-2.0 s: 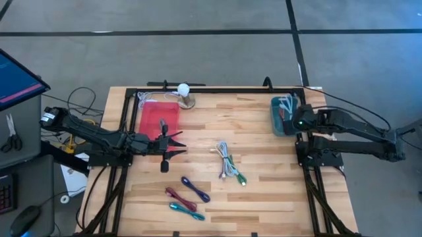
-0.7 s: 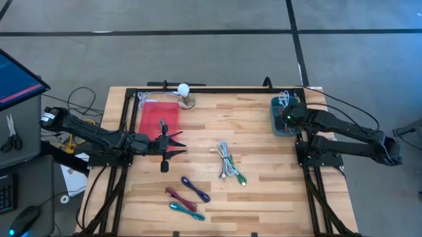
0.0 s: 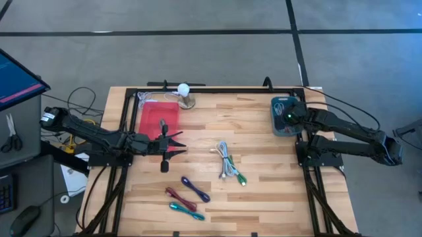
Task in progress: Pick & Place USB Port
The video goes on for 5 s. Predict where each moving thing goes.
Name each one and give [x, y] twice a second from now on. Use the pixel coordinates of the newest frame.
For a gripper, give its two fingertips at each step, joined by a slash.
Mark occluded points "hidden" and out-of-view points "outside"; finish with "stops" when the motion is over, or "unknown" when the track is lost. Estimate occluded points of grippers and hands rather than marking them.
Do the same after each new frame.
robot's right gripper: [284, 118]/[287, 117] [259, 128]/[260, 126] [257, 158]/[255, 154] [252, 166]/[252, 163] [247, 165]/[247, 165] [245, 155]/[245, 155] [234, 160]/[235, 158] [229, 166]/[234, 161] [228, 169]/[232, 164] stops

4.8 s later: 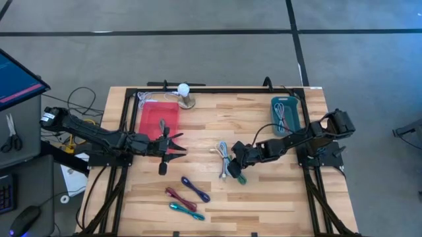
light blue USB cable: [226, 159] [227, 159] [228, 154] [231, 146] [238, 136] [264, 120] [282, 112] [288, 107] [285, 109] [282, 115] [281, 117]
robot's right gripper: [229, 166]/[230, 164] [229, 166]/[230, 165] [224, 169]/[225, 167] [229, 162]/[229, 162] [239, 145]/[239, 145] [265, 129]/[265, 129] [284, 119]/[284, 119] [289, 113]/[289, 113] [283, 115]/[283, 115] [282, 120]/[282, 120] [279, 121]/[283, 120]

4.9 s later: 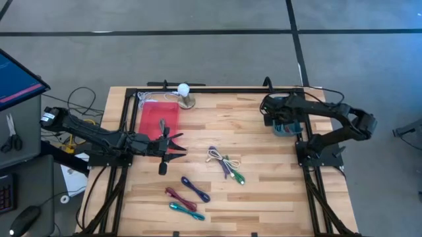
navy blue USB cable: [196, 189] [196, 189] [196, 189] [196, 189] [196, 189] [196, 189] [196, 189] [196, 189] [196, 189] [197, 185] [199, 180]
robot's left gripper: [186, 150]/[186, 154] [186, 150]/[186, 154] [186, 150]/[186, 154] [186, 150]/[186, 154] [187, 150]/[186, 154] [191, 153]/[190, 157] [197, 167]/[196, 171] [193, 181]/[189, 189] [192, 181]/[190, 188] [191, 182]/[189, 189] [191, 183]/[191, 184]
robot's right gripper: [280, 121]/[283, 121] [267, 111]/[270, 110] [261, 135]/[261, 132] [268, 144]/[268, 142] [273, 146]/[273, 145] [272, 143]/[272, 142] stops

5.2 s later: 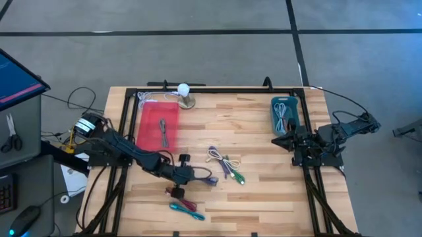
navy blue USB cable: [200, 178] [187, 156] [173, 133] [162, 118] [155, 121] [153, 124] [154, 125] stops
robot's left gripper: [194, 177]/[194, 178] [187, 142]/[187, 143] [169, 121]/[169, 122] [158, 121]/[159, 122] [153, 125]/[154, 126] [150, 129]/[151, 130] [149, 129]/[152, 130] [166, 130]/[168, 132] [177, 147]/[177, 148] [187, 155]/[187, 155] [188, 154]/[188, 155]

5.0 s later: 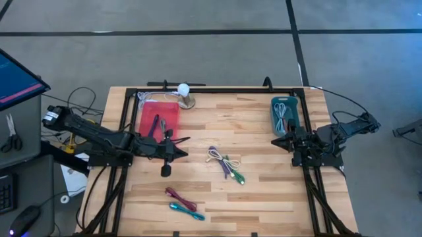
robot's left gripper: [188, 154]/[188, 155] [188, 149]/[188, 149] [182, 146]/[182, 147] [176, 144]/[176, 144] stops
robot's right gripper: [271, 142]/[271, 142] [264, 138]/[264, 138] [250, 147]/[250, 147] [237, 149]/[238, 147] [234, 158]/[237, 150] [227, 167]/[229, 160] [225, 168]/[228, 161] [225, 166]/[226, 164] [226, 157]/[227, 157] stops

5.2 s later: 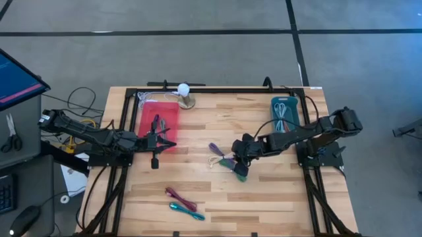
cream white USB cable: [225, 158] [225, 156] [224, 153] [231, 144] [250, 124] [269, 110] [282, 111] [283, 112] [281, 106] [282, 107] [283, 113]
robot's right gripper: [232, 159]/[233, 156] [233, 157]/[235, 152] [234, 158]/[235, 153] [232, 151]/[233, 151] [248, 131]/[248, 130] [277, 119]/[277, 119] [293, 122]/[293, 122] [290, 123]/[290, 123] [285, 115]/[285, 115] [291, 114]/[291, 114] [288, 118]/[288, 118]

